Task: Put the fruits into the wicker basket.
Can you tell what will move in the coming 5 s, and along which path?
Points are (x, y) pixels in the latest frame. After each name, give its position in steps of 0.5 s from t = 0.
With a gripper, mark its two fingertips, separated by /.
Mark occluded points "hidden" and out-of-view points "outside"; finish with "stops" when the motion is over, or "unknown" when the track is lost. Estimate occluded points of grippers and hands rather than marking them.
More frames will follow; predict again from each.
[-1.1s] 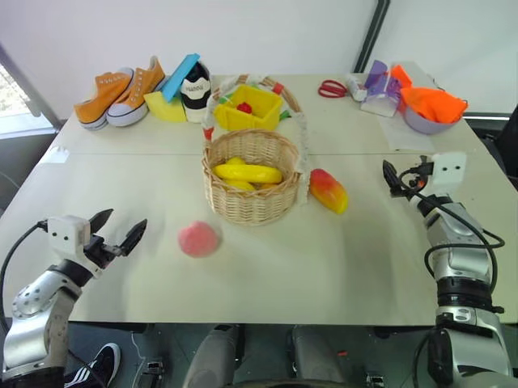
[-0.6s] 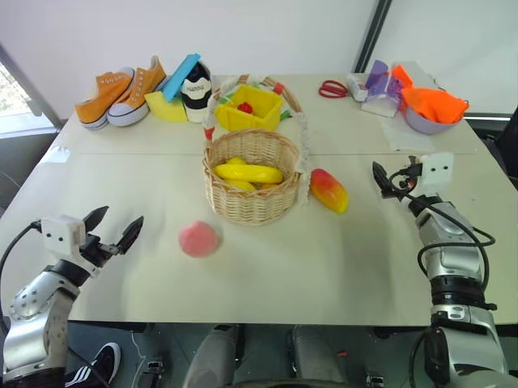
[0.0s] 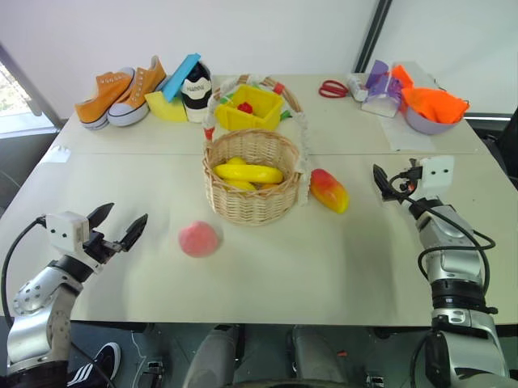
red-yellow mango: (329, 191) (329, 191) (329, 191) (329, 191) (331, 188) (356, 205) (305, 191) (252, 150) (247, 161) (254, 172) (256, 172)
left gripper: (114, 203)/(148, 213) (131, 205)/(161, 223) (152, 208)/(177, 234) (173, 210)/(193, 246) (175, 207)/(196, 241) (173, 204)/(195, 237) (173, 196)/(195, 227) (176, 195)/(200, 226) (179, 200)/(203, 230) (179, 210)/(205, 235) (183, 216)/(210, 236)
right gripper: (374, 164)/(411, 158) (358, 173)/(391, 163) (339, 184)/(366, 170) (319, 196)/(341, 177) (320, 194)/(338, 178) (342, 215)/(363, 200) (292, 208)/(312, 183) (240, 168)/(262, 142) (247, 174)/(269, 143) (297, 235)/(311, 195) (317, 262)/(326, 218)

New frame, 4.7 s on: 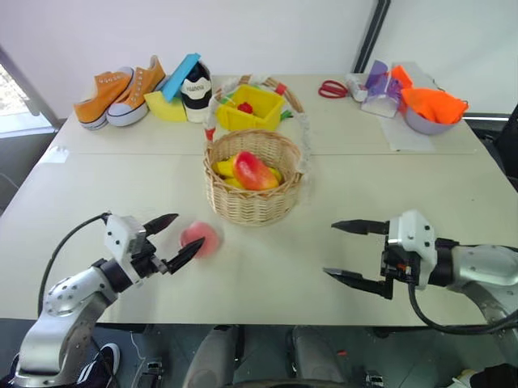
red-yellow mango: (256, 172) (256, 172) (256, 172) (256, 172) (256, 172) (256, 172) (256, 172) (256, 172) (288, 169) (378, 167) (442, 180)
pink peach: (198, 239) (199, 231) (196, 191) (212, 133) (252, 133) (271, 153) (268, 162) (266, 162) (295, 159) (380, 155) (446, 168)
wicker basket: (253, 169) (253, 169) (253, 169) (253, 169) (253, 169) (253, 169) (253, 169) (253, 169) (286, 165) (376, 162) (436, 174)
left gripper: (179, 214)/(206, 237) (186, 217)/(213, 235) (188, 187)/(217, 201) (203, 134)/(235, 145) (235, 126)/(265, 136) (235, 126)/(265, 144) (200, 150)/(228, 176) (156, 183)/(182, 210) (169, 186)/(193, 215) (213, 168)/(233, 200) (236, 175)/(251, 207)
right gripper: (323, 269)/(331, 226) (313, 258)/(323, 213) (305, 232)/(320, 190) (300, 199)/(322, 162) (298, 191)/(323, 157) (298, 189)/(323, 156) (291, 178)/(321, 150) (286, 154)/(316, 140) (328, 133)/(345, 131) (433, 133)/(444, 134) (503, 153)/(513, 152)

